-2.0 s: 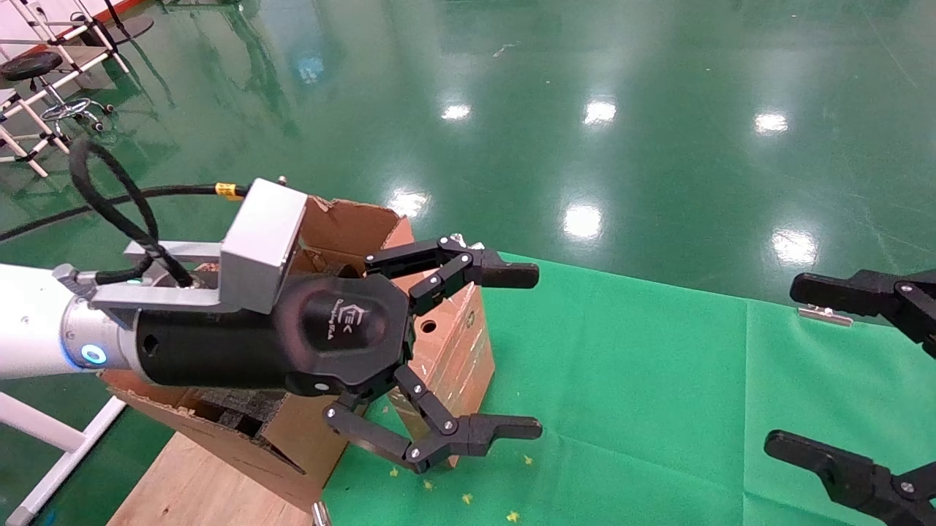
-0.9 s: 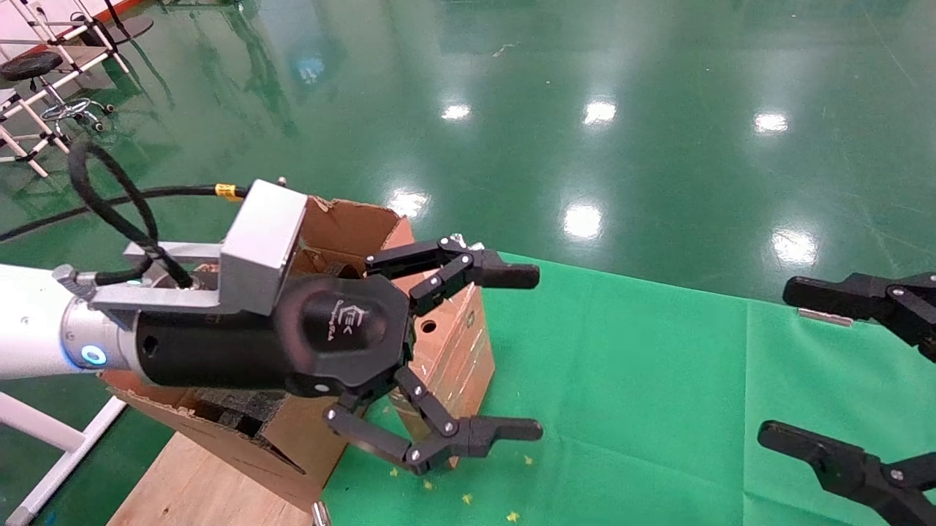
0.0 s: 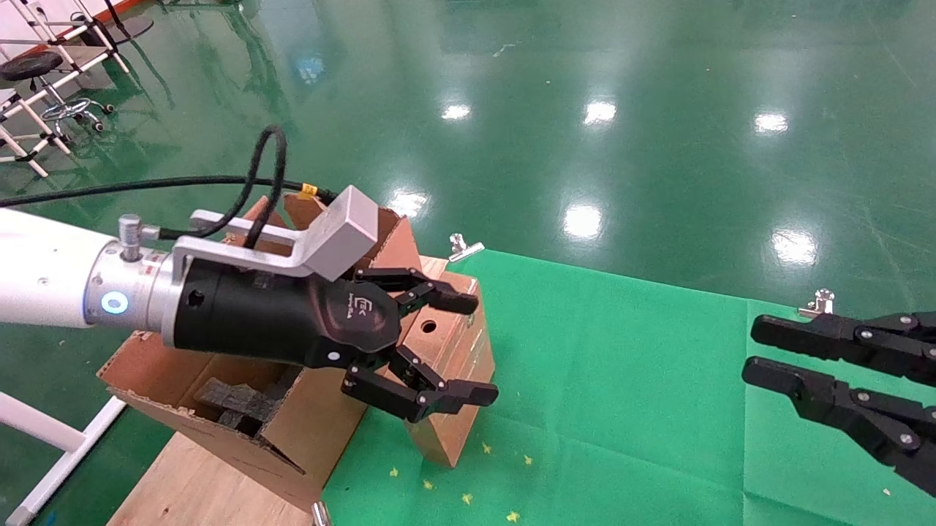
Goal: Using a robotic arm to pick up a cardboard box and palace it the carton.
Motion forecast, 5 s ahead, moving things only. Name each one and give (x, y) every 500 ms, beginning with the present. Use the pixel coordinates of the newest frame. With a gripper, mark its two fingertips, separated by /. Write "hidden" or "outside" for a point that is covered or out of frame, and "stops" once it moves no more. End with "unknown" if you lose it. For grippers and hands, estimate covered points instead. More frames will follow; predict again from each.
small brown cardboard box: (440, 367) (440, 367) (440, 367) (440, 367) (440, 367) (441, 370) (441, 343) (394, 176) (275, 115) (216, 216) (215, 270)
robot's left gripper: (482, 381)/(471, 308) (458, 344)/(432, 297) (452, 360)/(422, 321) (456, 371)/(426, 332) (456, 369)/(428, 333) (455, 364)/(436, 340) (447, 325)/(437, 315) (381, 135)/(373, 131) (258, 102)/(249, 98) (211, 195)/(203, 191) (210, 246)/(202, 243)
robot's right gripper: (898, 420)/(906, 367) (896, 398)/(898, 385) (896, 400)/(898, 383) (901, 431)/(912, 360) (925, 472)/outside outside stops

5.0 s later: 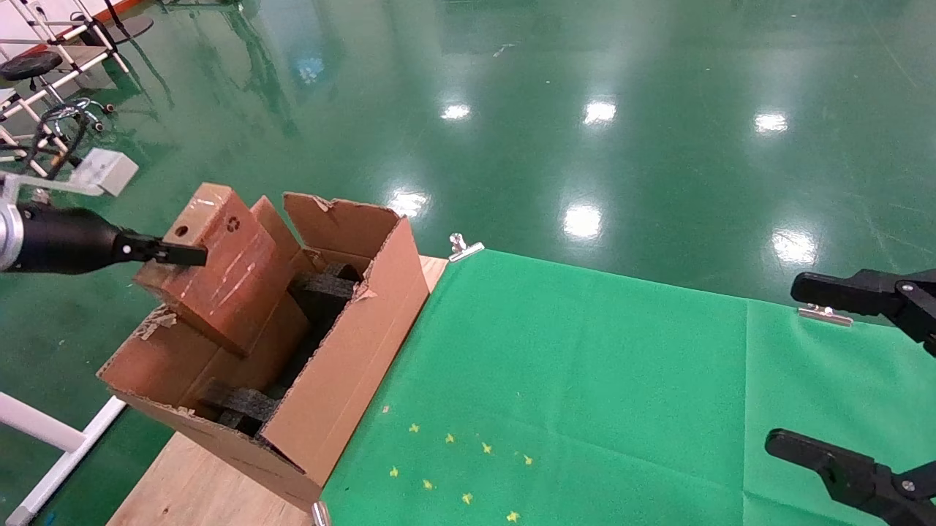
small brown cardboard box: (215, 270) (221, 298) (225, 314) (237, 327) (246, 339) (252, 341) (258, 343) (268, 351) (285, 365) stops
robot's left gripper: (210, 246)/(202, 243) (212, 276)/(204, 273) (216, 297)/(208, 294) (230, 315)/(223, 312) (234, 321)/(227, 319) (244, 325)/(237, 323) (256, 332)/(250, 330) (257, 332)/(249, 329) (256, 320)/(238, 315) (270, 274)/(236, 265) (298, 193)/(261, 192)

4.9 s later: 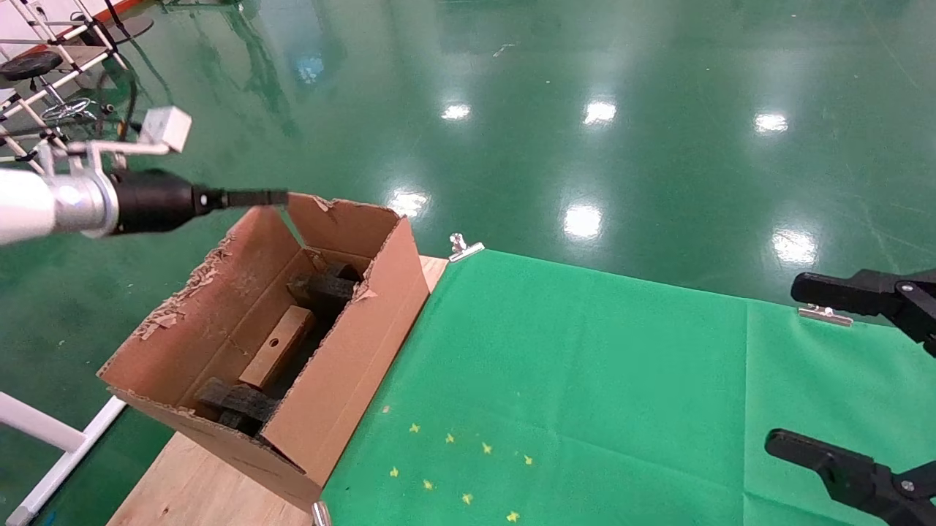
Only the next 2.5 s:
robot's left gripper: (291, 206)/(252, 202) (322, 177)/(289, 180) (361, 182)/(330, 173) (416, 206)/(390, 177) (472, 261)/(453, 203) (521, 369)/(515, 262)

